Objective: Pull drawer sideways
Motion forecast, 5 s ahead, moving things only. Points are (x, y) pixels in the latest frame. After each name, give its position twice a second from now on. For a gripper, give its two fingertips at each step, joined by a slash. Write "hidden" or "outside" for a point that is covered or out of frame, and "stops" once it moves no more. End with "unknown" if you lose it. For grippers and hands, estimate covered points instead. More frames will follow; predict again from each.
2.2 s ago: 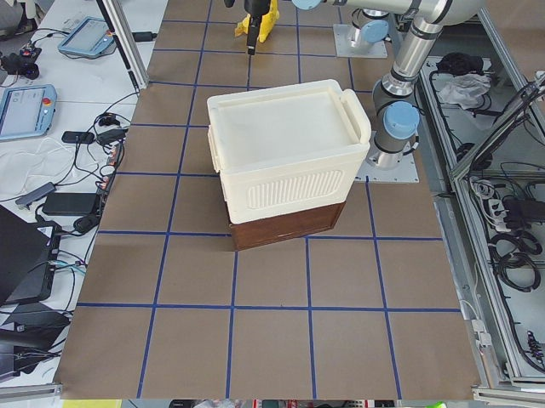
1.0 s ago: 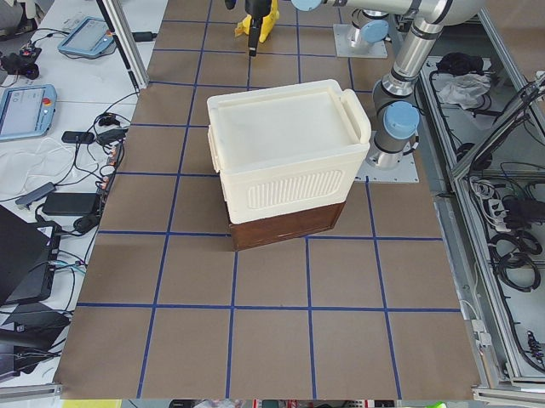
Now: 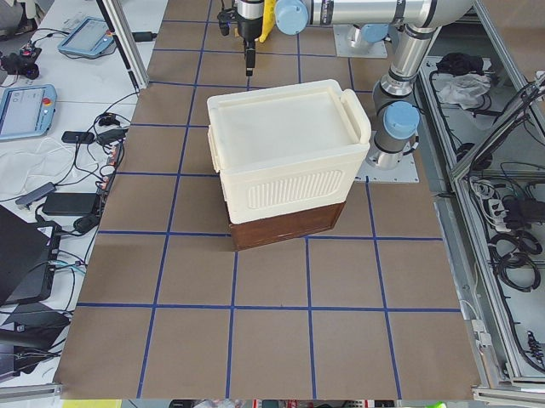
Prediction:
black two-finger gripper: (250, 76)/(250, 71) (252, 94)/(251, 88) (254, 111)/(253, 105) (251, 126)/(249, 120) (253, 136)/(250, 131) (257, 143)/(252, 138) (258, 145)/(253, 140) (260, 147)/(254, 142) stops

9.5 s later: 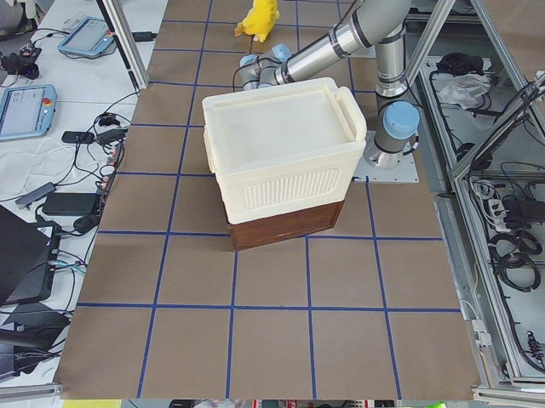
black two-finger gripper: (256, 145)/(254, 145) (256, 143)/(253, 142) (255, 140)/(252, 139) (254, 137)/(252, 136) (254, 133)/(252, 132) (254, 129)/(251, 128) (254, 126)/(251, 125) (254, 124)/(251, 123) (254, 122)/(251, 121) stops

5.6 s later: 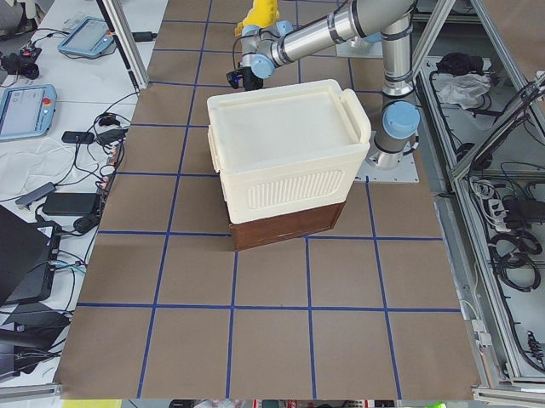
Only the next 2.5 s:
black two-finger gripper: (256, 120)/(250, 116) (248, 100)/(248, 95) (241, 81)/(246, 75) (245, 72)/(249, 66) (248, 62)/(252, 57) (250, 56)/(254, 51)

